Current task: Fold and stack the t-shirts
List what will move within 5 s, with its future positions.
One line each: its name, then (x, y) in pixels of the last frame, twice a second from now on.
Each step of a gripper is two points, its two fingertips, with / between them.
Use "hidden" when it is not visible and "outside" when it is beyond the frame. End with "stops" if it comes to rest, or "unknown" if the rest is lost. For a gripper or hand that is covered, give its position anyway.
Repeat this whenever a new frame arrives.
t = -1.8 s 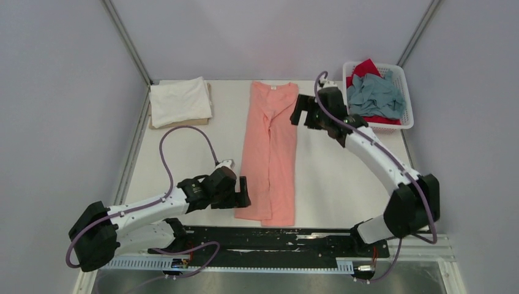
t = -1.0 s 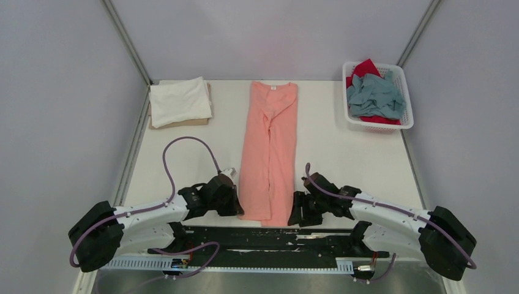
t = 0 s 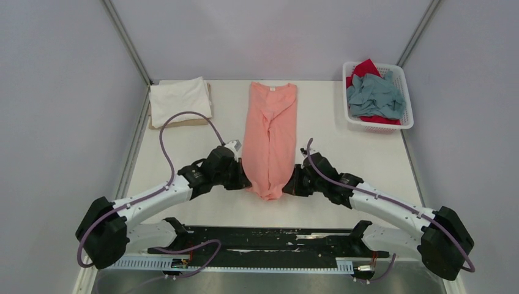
salmon pink t-shirt: (270, 141) (270, 132) (270, 128) (270, 128) (270, 128) (270, 128) (270, 131) (269, 146) (270, 162) (271, 154) (270, 149)
robot's left gripper: (250, 184)/(250, 184) (251, 145)/(251, 145) (250, 134)/(250, 134) (241, 124)/(259, 119) (224, 156)/(243, 151) (235, 166)/(247, 161) (248, 164)/(248, 164) (244, 187)/(244, 187) (241, 190)/(241, 190) (244, 155)/(244, 155) (248, 132)/(248, 132)
robot's right gripper: (283, 190)/(284, 190) (289, 150)/(289, 150) (288, 135)/(289, 135) (281, 124)/(297, 127) (282, 157)/(300, 160) (287, 165)/(295, 168) (290, 167)/(292, 168) (293, 188)/(293, 188) (294, 198)/(295, 198) (301, 157)/(301, 158) (301, 137)/(302, 137)

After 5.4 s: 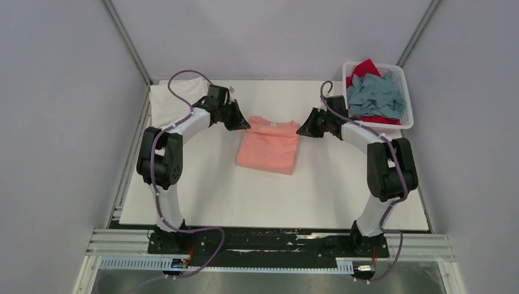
salmon pink t-shirt: (269, 145) (269, 142) (269, 141) (269, 139) (269, 135) (269, 135) (268, 136) (269, 136) (271, 135) (265, 131) (228, 111)
robot's left gripper: (249, 126)/(249, 126) (238, 116)/(254, 108) (256, 127)/(270, 120) (252, 122)/(267, 115) (245, 111)/(262, 104) (253, 147)/(268, 140) (246, 150)/(261, 143) (235, 138)/(251, 132) (253, 139)/(257, 138) (249, 130)/(249, 130) (213, 100)/(213, 100)
robot's right gripper: (298, 132)/(299, 132) (293, 113)/(306, 119) (275, 126)/(288, 133) (277, 113)/(288, 120) (280, 109)/(295, 116) (276, 141)/(288, 150) (285, 142)/(299, 150) (306, 141)/(326, 148) (312, 142)/(332, 149) (317, 141)/(339, 149) (320, 144)/(342, 150)

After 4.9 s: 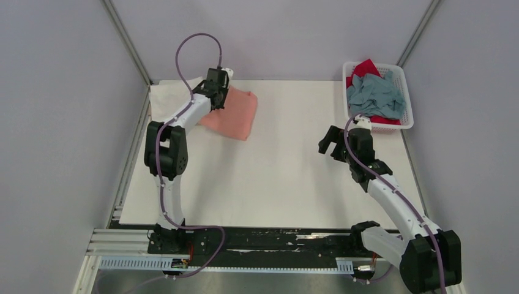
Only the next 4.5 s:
salmon pink t-shirt: (230, 113) (217, 100) (203, 86) (197, 85) (186, 98) (181, 101) stops
robot's left gripper: (217, 103)/(217, 103) (199, 82)/(199, 82) (189, 72)/(189, 72) (184, 74)/(184, 74) (169, 94)/(169, 94) (162, 100)/(164, 100) (142, 107)/(159, 97) (159, 82)/(179, 73) (207, 132)/(228, 129) (202, 158)/(221, 155)
robot's right gripper: (320, 143)/(342, 150) (319, 147)/(342, 153) (320, 147)/(342, 154) (321, 148)/(343, 155) (322, 148)/(345, 155) (322, 149)/(345, 156) (322, 149)/(344, 156) (322, 148)/(344, 155) (325, 145)/(347, 152) (324, 157)/(345, 163)

